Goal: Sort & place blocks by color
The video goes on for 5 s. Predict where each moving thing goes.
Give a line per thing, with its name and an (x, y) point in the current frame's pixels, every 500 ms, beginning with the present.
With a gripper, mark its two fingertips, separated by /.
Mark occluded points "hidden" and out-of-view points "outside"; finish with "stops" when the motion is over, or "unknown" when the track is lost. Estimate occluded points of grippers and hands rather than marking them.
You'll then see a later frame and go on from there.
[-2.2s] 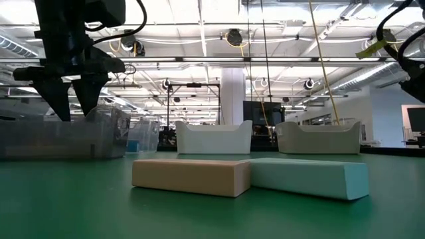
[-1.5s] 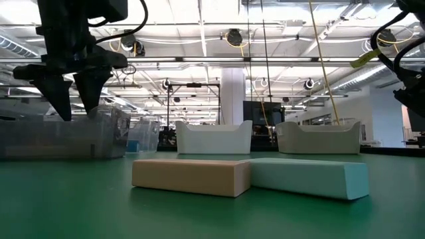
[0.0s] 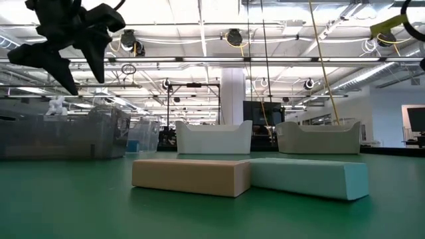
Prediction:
teal block: hidden hidden hidden hidden hidden hidden (298, 89) (235, 9) (204, 6) hidden hidden
robot's left gripper: (78, 95)/(102, 84) (94, 90)/(118, 76) (95, 91)/(118, 77) (97, 91)/(120, 78) (126, 76)/(144, 57) outside outside outside outside (208, 9)/(210, 4) (204, 15)/(205, 10)
robot's right gripper: outside outside outside outside outside outside (279, 91)/(285, 100) outside/(236, 12) outside/(202, 5) outside/(192, 7) outside/(198, 24)

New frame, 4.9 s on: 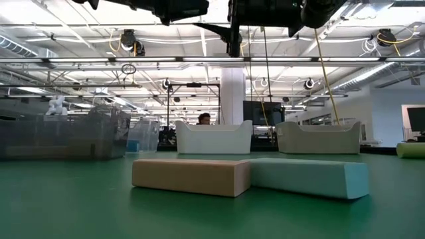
teal block: hidden (185, 26) (191, 53) (197, 81) (196, 102) (195, 118) hidden hidden hidden hidden hidden
robot's left gripper: (206, 11)/(207, 6) (200, 28)/(200, 23) (196, 64)/(197, 61) (208, 83)/(211, 80) (203, 111)/(208, 107) (202, 124)/(208, 118) (201, 124)/(209, 117) (210, 105)/(215, 98) (208, 74)/(212, 66) (205, 82)/(209, 73) (204, 84)/(209, 76)
robot's right gripper: outside/(194, 23) (233, 27)/(240, 55) (295, 80)/(314, 91) (352, 98)/(375, 98) (373, 123)/(394, 120) (391, 143)/(409, 139) (397, 156)/(415, 151) (369, 147)/(387, 149) (389, 125)/(402, 138) outside outside

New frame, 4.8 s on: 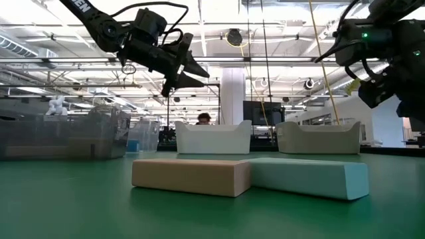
robot's left gripper: (204, 84)/(209, 76) (204, 84)/(209, 75) (207, 73)/(211, 64) (198, 67)/(202, 59) (181, 74)/(185, 69) (176, 76)/(180, 71) (178, 76)/(183, 69) (187, 73)/(191, 66) (195, 69)/(199, 62) stops
robot's right gripper: outside (366, 117)/(394, 129) (294, 80)/(314, 101) (309, 91)/(338, 105) (370, 95)/(411, 96) outside outside outside outside outside outside

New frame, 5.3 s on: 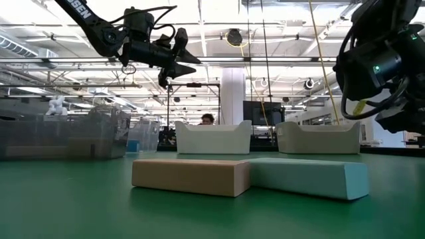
yellow-green block: hidden (403, 146) (309, 121) (296, 110) (294, 106) (308, 115) (304, 121) hidden hidden hidden hidden
robot's left gripper: (196, 69)/(200, 62) (196, 69)/(200, 61) (196, 67)/(200, 59) (197, 67)/(201, 59) (201, 64)/(205, 56) (207, 61)/(210, 51) (213, 56)/(216, 45) (229, 34)/(230, 18) (195, 25)/outside (166, 51)/(145, 23) (175, 40)/(155, 8)
robot's right gripper: outside (417, 150)/(406, 150) (304, 122)/(307, 122) (266, 88)/(271, 91) (286, 103)/(292, 105) (301, 113)/(308, 113) (301, 113)/(310, 114) (273, 73)/(281, 83) (260, 17)/(266, 37) (259, 31)/(267, 51) (258, 33)/(266, 53)

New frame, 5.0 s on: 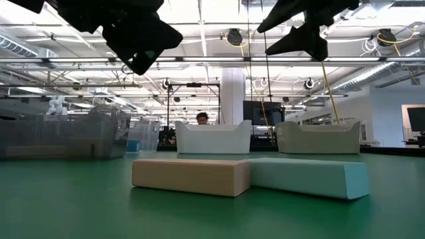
robot's left gripper: (175, 40)/(155, 8) (174, 94)/(162, 74) (180, 97)/(137, 47) (178, 110)/(134, 86) (219, 174)/(195, 187) (211, 179)/(200, 185) (223, 100)/(221, 92) outside outside outside (153, 28)/(163, 24)

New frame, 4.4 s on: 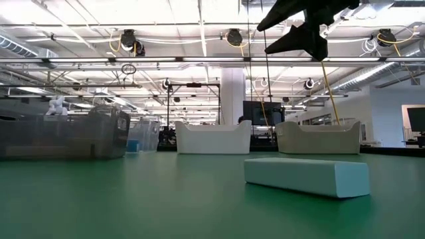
tan block: hidden hidden (124, 66) hidden hidden (80, 147) stops
robot's left gripper: outside (152, 11)/(162, 6) (119, 78)/(131, 77) (89, 91)/(91, 91) (139, 77)/(144, 75) (207, 10)/outside outside outside (273, 14)/outside (293, 103)/(272, 84) (299, 158)/(274, 175)

